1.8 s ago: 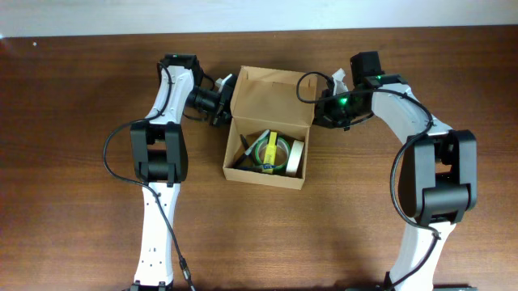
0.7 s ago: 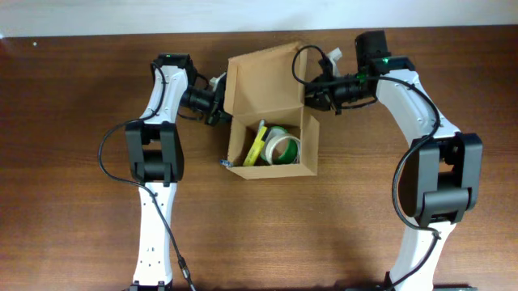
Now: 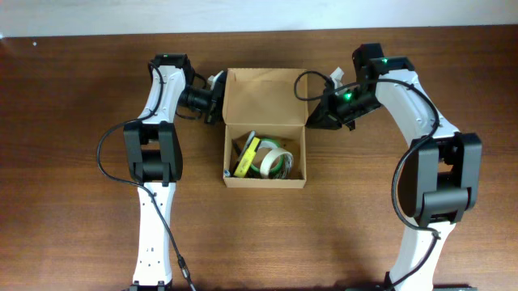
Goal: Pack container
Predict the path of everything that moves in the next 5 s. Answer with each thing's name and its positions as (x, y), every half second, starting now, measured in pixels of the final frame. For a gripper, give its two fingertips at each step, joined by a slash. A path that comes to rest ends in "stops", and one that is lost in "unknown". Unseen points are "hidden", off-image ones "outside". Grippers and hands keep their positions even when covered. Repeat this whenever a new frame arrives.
cardboard box with hinged lid: (265, 128) (266, 125) (268, 126) (269, 127) (268, 136) stops
robot's left gripper: (248, 111)/(248, 111) (250, 108)/(250, 108) (250, 107)/(250, 107) (250, 106)/(250, 106) (214, 103)/(214, 103) (161, 92)/(161, 92) (164, 30)/(164, 30) (214, 33)/(214, 33) (236, 62)/(236, 62) (236, 128)/(236, 128) (212, 159)/(212, 159)
robot's right gripper: (306, 124)/(307, 125) (307, 129)/(309, 130) (311, 128)/(323, 133) (321, 123)/(344, 135) (333, 123)/(355, 137) (334, 124)/(355, 135) (336, 131)/(340, 133) (324, 109)/(324, 109) (364, 110)/(364, 110) (402, 114)/(403, 113) (401, 113)/(401, 113)

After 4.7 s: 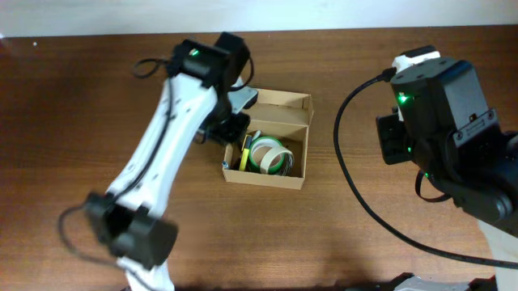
robot's left gripper: (227, 145)/(227, 145) (209, 178)/(209, 178) (214, 181)/(214, 181) (210, 164)/(221, 169) (208, 176)/(221, 181) (218, 171)/(218, 171) (225, 155)/(225, 155) (228, 134)/(228, 134) (193, 142)/(193, 142) (202, 141)/(202, 141) (211, 131)/(211, 131)
robot's right gripper: (400, 113)/(402, 112) (399, 113)/(399, 113) (397, 114)/(397, 114) (400, 115)/(401, 115) (407, 118)/(407, 118) (407, 118)/(407, 118) (407, 118)/(407, 118) (406, 118)/(406, 118) (412, 113)/(412, 113) (362, 138)/(363, 138) (343, 142)/(344, 142)

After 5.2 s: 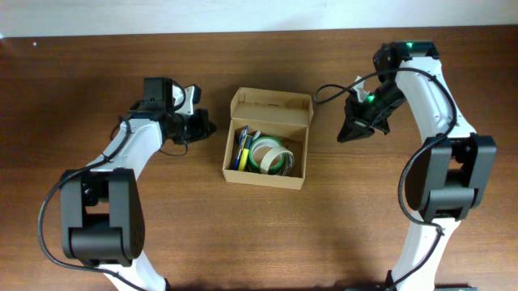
cardboard box with hinged lid: (268, 138) (268, 138) (268, 138) (268, 138) (269, 139) (269, 138) (269, 138) (269, 138) (269, 134) (268, 128) (267, 125)
robot's left gripper: (215, 126)/(215, 126) (217, 113)/(217, 113) (229, 122)/(229, 122) (235, 104)/(235, 104) (236, 105)/(236, 105) (236, 106)/(236, 106) (237, 111)/(237, 111) (238, 109)/(238, 109) (241, 99)/(241, 99) (243, 99)/(243, 99) (245, 99)/(248, 94)
robot's right gripper: (340, 139)/(340, 139) (331, 138)/(331, 138) (326, 137)/(326, 137) (319, 135)/(319, 135) (315, 125)/(315, 125) (314, 122)/(314, 122) (314, 126)/(314, 126) (311, 123)/(311, 124) (300, 122)/(300, 122) (298, 117)/(299, 117) (301, 112)/(301, 112)

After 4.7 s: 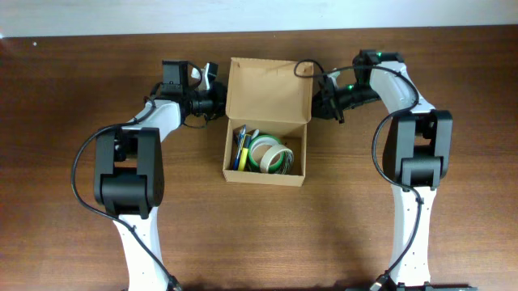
cardboard box with hinged lid: (267, 121) (268, 127) (268, 133) (269, 138) (269, 140) (268, 146) (265, 158) stops
robot's left gripper: (244, 100)/(245, 98) (244, 94)/(246, 89) (246, 98)/(246, 92) (247, 100)/(246, 94) (249, 101)/(249, 93) (251, 84)/(250, 79) (276, 115)/(276, 106) (249, 140)/(263, 138) (220, 128)/(237, 135) (199, 111)/(213, 116) (107, 126)/(136, 131)
robot's right gripper: (299, 112)/(299, 112) (303, 117)/(303, 118) (303, 120)/(308, 129) (305, 102)/(312, 111) (310, 92)/(320, 101) (321, 89)/(332, 95) (334, 92)/(348, 96) (347, 95)/(365, 98) (349, 104)/(349, 104) (316, 137)/(316, 137) (303, 171)/(303, 171)

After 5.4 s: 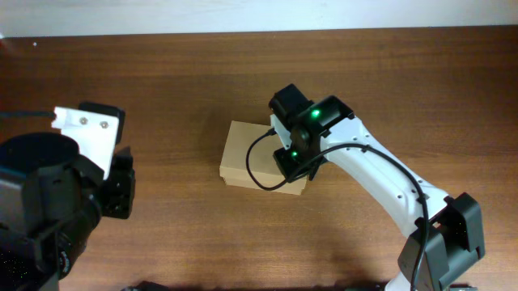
robot's left gripper: (101, 148)/(130, 153) (102, 158)/(130, 163) (100, 155)/(130, 161) (55, 132)/(95, 133) outside/(17, 184) outside outside outside stops
robot's right gripper: (292, 173)/(292, 173) (286, 182)/(286, 182) (283, 174)/(283, 174) (319, 108)/(324, 106) (446, 82)/(454, 82) outside outside outside outside outside outside

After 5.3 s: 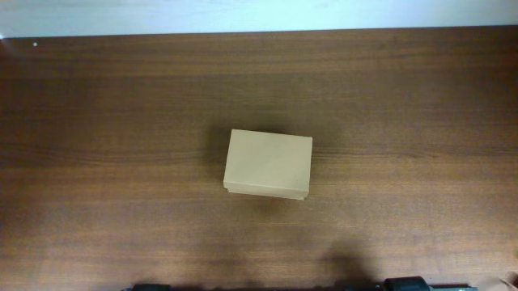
robot's left gripper: outside outside outside outside outside outside outside/(28, 262) (92, 178)/(140, 168) (123, 173)/(167, 170) (136, 182)/(176, 177) (136, 182)/(177, 178)
robot's right gripper: outside (456, 158)/(488, 174) (426, 159)/(457, 176) (417, 162)/(447, 179) (410, 166)/(440, 184) stops

